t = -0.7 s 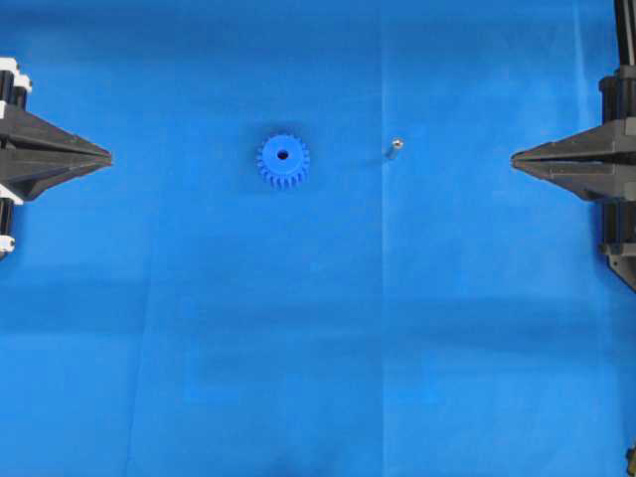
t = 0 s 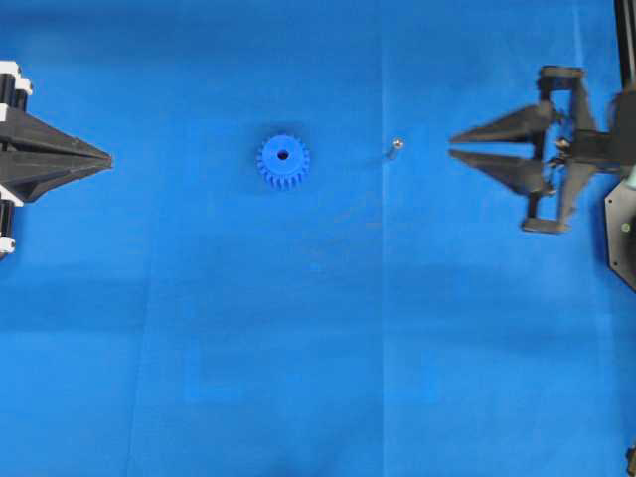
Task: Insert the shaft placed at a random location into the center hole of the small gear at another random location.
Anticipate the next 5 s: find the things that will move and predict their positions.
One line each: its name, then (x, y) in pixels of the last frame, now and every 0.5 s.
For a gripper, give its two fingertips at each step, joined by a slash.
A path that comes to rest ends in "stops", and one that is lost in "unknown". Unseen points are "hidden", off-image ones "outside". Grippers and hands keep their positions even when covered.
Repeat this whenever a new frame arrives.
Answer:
small metal shaft: (395, 149) (395, 149) (395, 149) (395, 149) (396, 143) (384, 137) (321, 136) (288, 138) (282, 141) (278, 139) (276, 141)
robot's right gripper: (447, 155)/(450, 132) (395, 166)/(411, 117) (383, 159)/(398, 123) (389, 143)/(391, 138) (391, 137)/(394, 131) (380, 130)/(382, 124) (301, 127)/(303, 121) (274, 126)/(276, 120) (271, 135)/(272, 129) (268, 134)/(270, 129) (262, 137)/(264, 131)

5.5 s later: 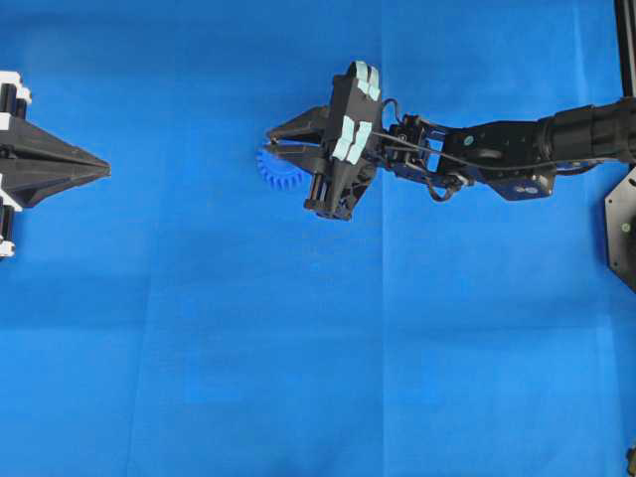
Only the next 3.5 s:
small metal shaft: (274, 147) (273, 138) (278, 140) (283, 150) (284, 154) stops
robot's right gripper: (263, 140)/(265, 134) (261, 131)/(263, 125) (266, 134)/(269, 128) (271, 144)/(273, 139) (272, 149)/(274, 144) (271, 155)/(277, 140) (263, 173)/(282, 123) (258, 158)/(278, 103)

